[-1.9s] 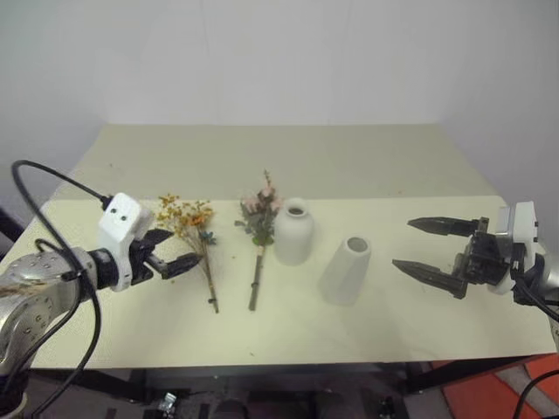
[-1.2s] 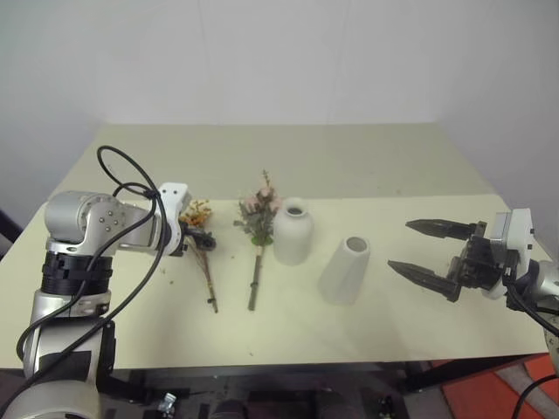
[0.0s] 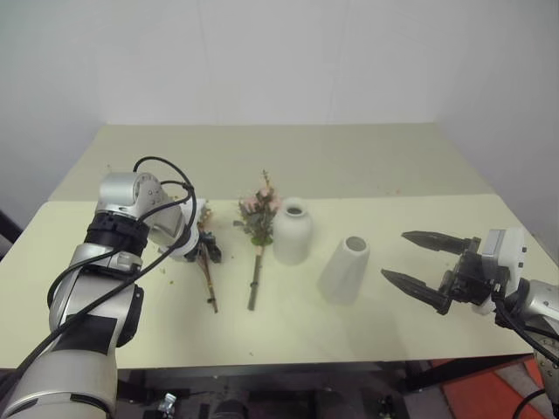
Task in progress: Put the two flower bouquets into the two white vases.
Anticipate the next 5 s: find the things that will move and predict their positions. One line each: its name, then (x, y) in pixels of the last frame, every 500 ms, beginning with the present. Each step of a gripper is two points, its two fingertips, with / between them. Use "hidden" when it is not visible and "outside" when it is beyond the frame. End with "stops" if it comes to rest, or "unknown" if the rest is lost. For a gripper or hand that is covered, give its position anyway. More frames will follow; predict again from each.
yellow flower bouquet: (192, 236) (195, 198) (197, 152) (231, 106) (273, 68) (334, 82) (394, 95) (414, 82) (418, 75) (415, 82) (417, 81)
left gripper: (194, 258)/(219, 260) (203, 229)/(214, 233) (207, 193)/(213, 201) (250, 161)/(253, 164) (305, 134)/(308, 137) (346, 157)/(350, 160) (387, 180)/(391, 183) (399, 175)/(402, 178) (401, 170)/(404, 174) (394, 175)/(398, 179) (397, 175)/(400, 179)
right gripper: (401, 234)/(381, 271) (402, 233)/(381, 269) (402, 232)/(382, 269) (411, 230)/(389, 265) (425, 229)/(400, 261) (434, 231)/(413, 265) (444, 233)/(426, 269) stops

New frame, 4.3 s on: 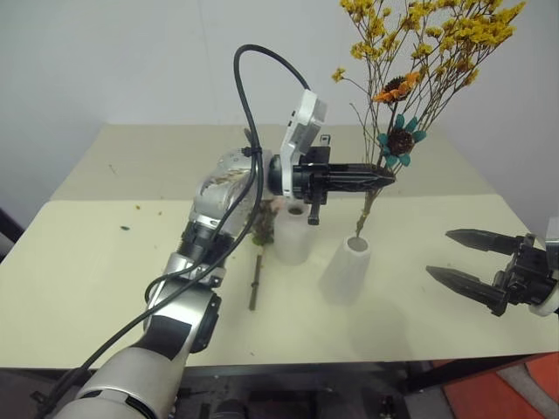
yellow flower bouquet: (414, 82) (416, 82) (418, 83) (416, 106) (412, 129) (406, 154) (396, 191) (387, 197) stops
left gripper: (393, 175)/(397, 179) (396, 175)/(399, 179) (397, 178)/(400, 182) (392, 197)/(395, 200) (388, 213)/(390, 216) (381, 210)/(383, 227) (368, 205)/(372, 244) (310, 194)/(320, 232) (259, 215)/(274, 235) (241, 245)/(267, 257) (244, 255)/(260, 260)
right gripper: (445, 233)/(425, 268) (443, 233)/(424, 267) (443, 232)/(424, 267) (443, 232)/(424, 266) (443, 234)/(423, 267) (442, 234)/(422, 267) (441, 233)/(420, 266) (437, 234)/(417, 267) (431, 236)/(412, 267) (433, 235)/(415, 271) (436, 232)/(419, 271)

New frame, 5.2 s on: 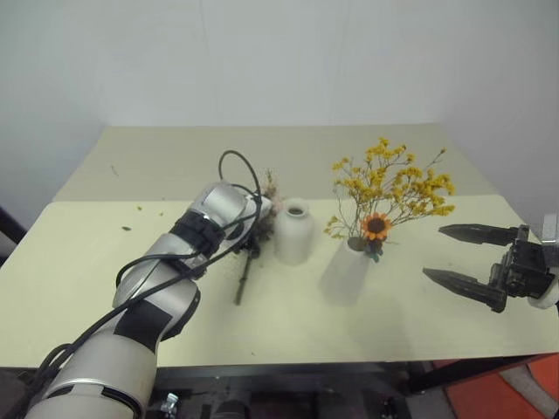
pink rose bouquet: (258, 225) (246, 201) (259, 127) (276, 60) (296, 30) (310, 48) (315, 63) (314, 83) (313, 100) (321, 117) (332, 136)
left gripper: (250, 254)/(257, 256) (238, 234)/(245, 236) (257, 173)/(262, 176) (281, 113)/(285, 116) (305, 88)/(309, 91) (317, 112)/(321, 116) (316, 134)/(321, 138) (310, 154)/(314, 158) (305, 169)/(309, 174) (300, 176)/(312, 188) (267, 177)/(283, 201)
right gripper: (438, 230)/(422, 270) (446, 208)/(430, 245) (451, 187)/(436, 224) (448, 177)/(434, 213) (445, 175)/(430, 211) (444, 179)/(426, 215) (443, 181)/(424, 216) (442, 182)/(423, 219) stops

